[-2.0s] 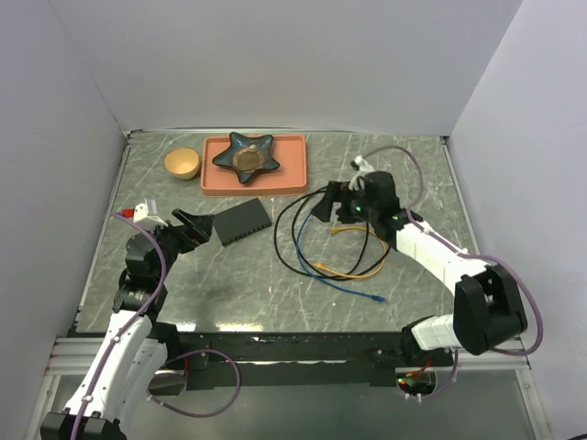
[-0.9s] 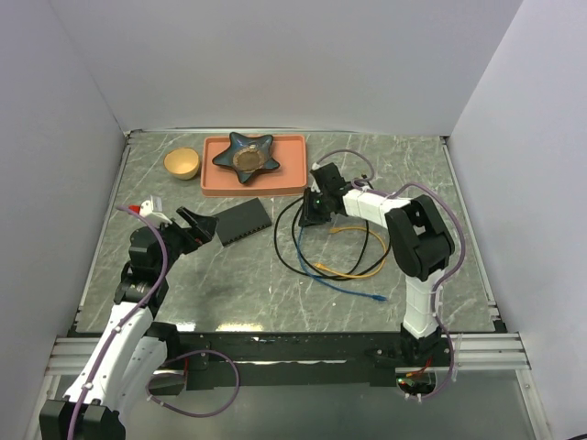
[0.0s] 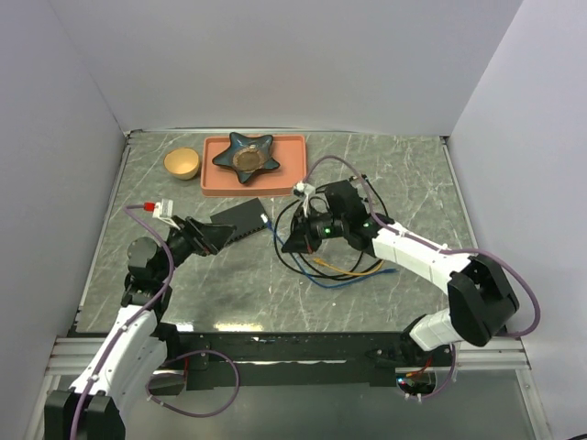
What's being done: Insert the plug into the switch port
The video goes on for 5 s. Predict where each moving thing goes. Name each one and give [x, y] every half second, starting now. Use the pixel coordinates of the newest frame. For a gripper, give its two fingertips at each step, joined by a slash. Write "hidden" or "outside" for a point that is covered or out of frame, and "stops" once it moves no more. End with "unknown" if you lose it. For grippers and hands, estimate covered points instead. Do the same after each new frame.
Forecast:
blue ethernet cable: [323, 269] [316, 276] [317, 281] [317, 281] [314, 281] [314, 281] [314, 281] [314, 282] [316, 282] [321, 279] hidden
robot's left gripper: [222, 224]/[236, 225] [240, 226]/[248, 232] [252, 233]/[257, 236] [262, 232]/[262, 233] [264, 238]/[264, 239] [261, 238]/[261, 239] [261, 236]/[261, 237] [261, 236]/[261, 237] [249, 224]/[260, 238] [232, 219]/[248, 228] [220, 211]/[242, 211]
robot's right gripper: [283, 248]/[283, 248] [277, 262]/[277, 262] [274, 270]/[274, 270] [272, 269]/[275, 263] [265, 261]/[268, 246] [261, 257]/[261, 246] [260, 258]/[260, 252] [259, 255]/[259, 255] [265, 255]/[265, 255] [274, 258]/[274, 258] [282, 251]/[282, 251]

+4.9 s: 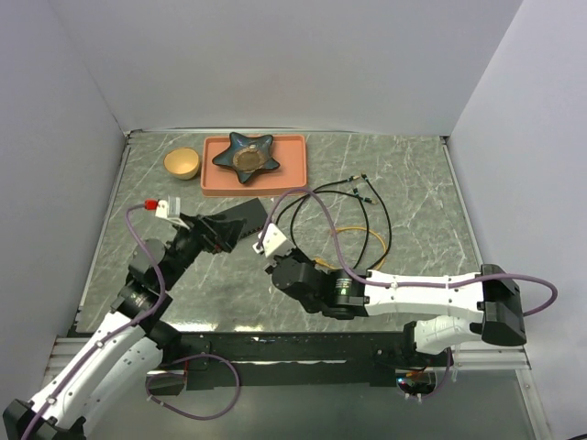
black network switch: [241, 222] [241, 222] [241, 222] [241, 222] [244, 238] [246, 245] [248, 252] [249, 258] stops
blue ethernet cable: hidden [322, 274] [325, 278] [327, 280] [330, 286] [330, 287] [330, 287] [330, 289] [329, 291] stops
robot's left gripper: [224, 215]/[245, 217] [216, 204]/[245, 198] [227, 193]/[254, 189] [236, 205]/[262, 202] [234, 220]/[260, 214] [241, 227]/[268, 222] [245, 223]/[269, 220] [245, 234]/[273, 231] [231, 240]/[255, 233] [238, 242]/[260, 235] [240, 242]/[262, 235]
robot's right gripper: [283, 251]/[283, 251] [278, 246]/[278, 246] [285, 252]/[285, 252] [287, 254]/[287, 254] [284, 267]/[284, 267] [273, 270]/[273, 270] [278, 269]/[278, 269] [278, 278]/[278, 278] [276, 286]/[276, 286] [273, 281]/[273, 281] [268, 284]/[268, 284]

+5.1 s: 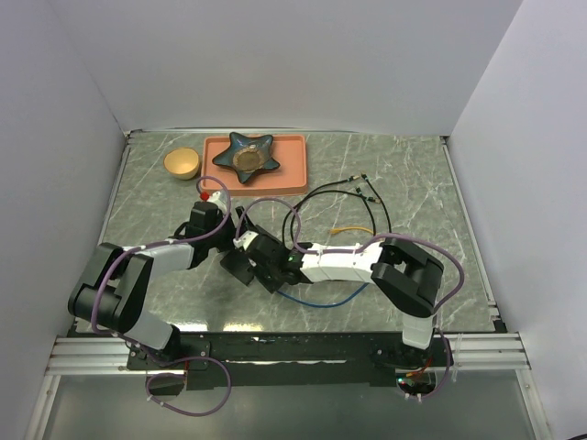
robot's left gripper: [240, 242]/[262, 235] [240, 242]/[261, 235] [240, 242]/[261, 235] [239, 243]/[259, 235] [239, 243]/[259, 234] [240, 242]/[260, 234] [238, 243]/[258, 234] [236, 244]/[257, 236] [235, 246]/[256, 240] [238, 247]/[253, 242] [240, 249]/[253, 244]

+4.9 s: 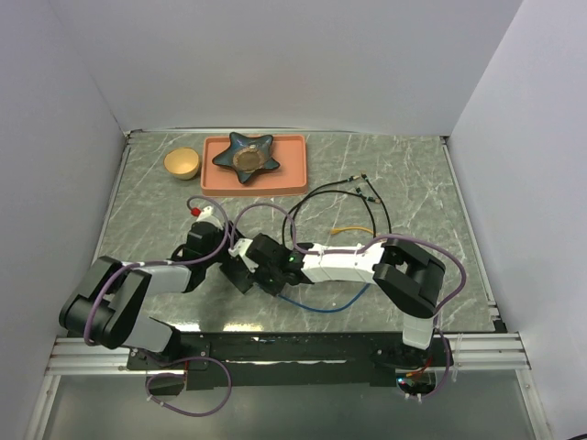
robot's left gripper: [240, 249]/[253, 244] [238, 254]/[252, 249] [239, 253]/[252, 248] [239, 254]/[251, 249] [235, 255]/[251, 248] [227, 256]/[248, 244] [211, 245]/[236, 231] [220, 188]/[245, 177] [228, 219]/[251, 209] [226, 218]/[249, 209] [222, 217]/[246, 208]
robot's right gripper: [267, 287]/[267, 287] [270, 286]/[270, 286] [269, 286]/[269, 286] [268, 286]/[268, 286] [267, 286]/[267, 286] [255, 281]/[260, 276] [244, 261]/[266, 242] [293, 233]/[319, 220] [314, 252]/[339, 243] [318, 265]/[336, 259] [325, 264]/[325, 264]

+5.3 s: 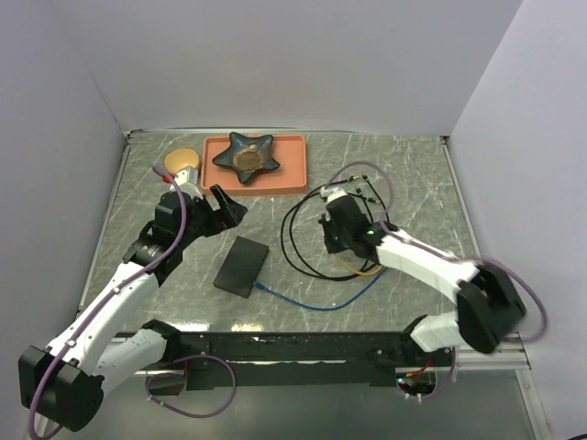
yellow ethernet cable: [361, 253] [382, 223] [438, 218] [386, 242] [341, 262] [338, 261] [338, 247] [343, 250] [341, 251] [335, 251] [324, 249]
coiled black cable: [335, 230] [323, 230] stops
robot's left gripper: [220, 216]/[245, 208] [220, 217]/[245, 209] [221, 218]/[246, 209] [230, 218]/[253, 210] [257, 222]/[271, 222] [268, 220]/[283, 220] [274, 217]/[291, 214] [291, 221]/[306, 218] [305, 220]/[306, 220] [305, 219]/[306, 219] [291, 215]/[292, 215]
robot's right gripper: [328, 242]/[328, 242] [384, 178]/[384, 178] [408, 162]/[408, 162] [318, 256]/[318, 256] [299, 248]/[299, 248] [300, 248]/[300, 248] [303, 238]/[303, 238] [310, 235]/[310, 235] [307, 233]/[307, 233] [302, 236]/[308, 232] [304, 232]/[327, 217]

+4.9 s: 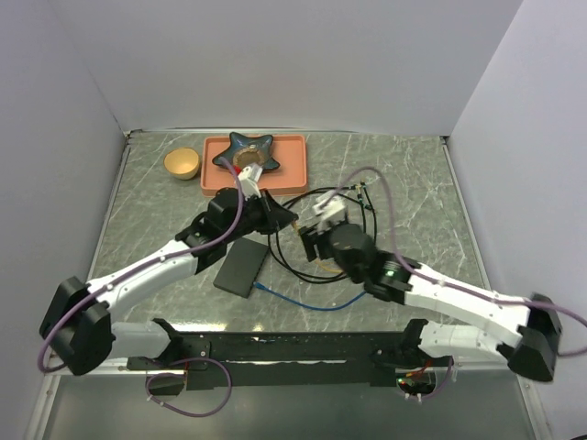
yellow ethernet cable: [329, 250] [328, 255] [335, 280] [334, 311] [322, 314] [321, 310] [329, 286] [344, 268] [322, 276] [321, 276] [330, 269]
robot's left gripper: [295, 215]/[296, 215] [285, 219]/[286, 220] [289, 234]/[289, 235] [291, 238]/[292, 239] [295, 238]/[296, 239] [294, 231]/[298, 241] [262, 208]/[279, 226] [251, 205]/[274, 213] [230, 206]/[258, 206] [226, 224]/[250, 220] [227, 220]/[250, 217]
robot's right gripper: [302, 234]/[324, 221] [294, 249]/[308, 228] [293, 252]/[296, 236] [291, 250]/[292, 239] [291, 248]/[291, 246] [292, 246]/[292, 246] [312, 222]/[312, 222] [348, 202]/[348, 202] [318, 227]/[318, 227] [296, 248]/[296, 248] [376, 196]/[376, 196]

